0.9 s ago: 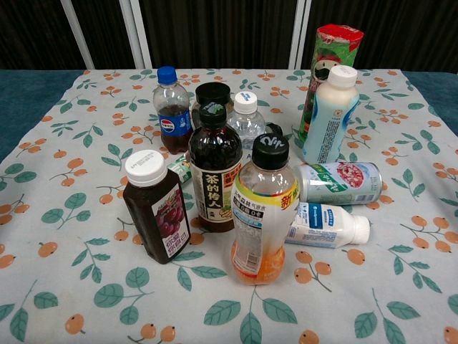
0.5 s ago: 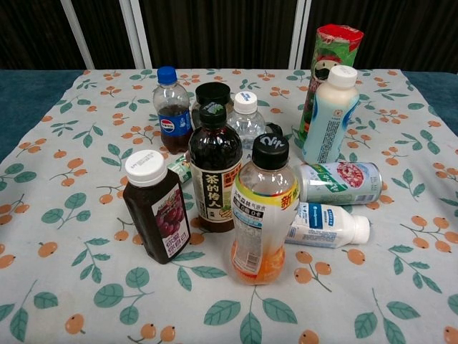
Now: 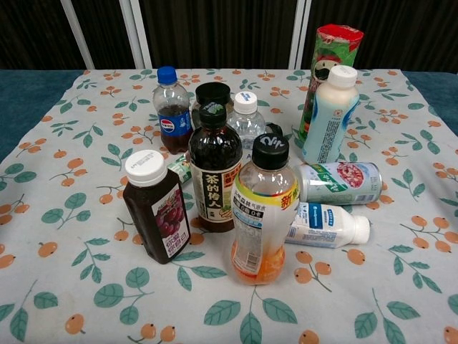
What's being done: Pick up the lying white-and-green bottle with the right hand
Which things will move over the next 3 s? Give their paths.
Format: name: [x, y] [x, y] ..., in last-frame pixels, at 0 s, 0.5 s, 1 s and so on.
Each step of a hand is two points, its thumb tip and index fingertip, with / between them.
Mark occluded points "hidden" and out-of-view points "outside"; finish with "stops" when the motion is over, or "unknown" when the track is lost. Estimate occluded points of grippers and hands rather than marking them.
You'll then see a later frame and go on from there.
white-and-green can: [338, 183] [338, 183] [338, 183] [338, 183] [338, 183] [340, 185] [349, 177]
robot hand: outside outside [396, 193]/[354, 118] [363, 206]/[324, 135] [351, 205]/[318, 150] [353, 205]/[328, 162] [363, 200]/[340, 156]

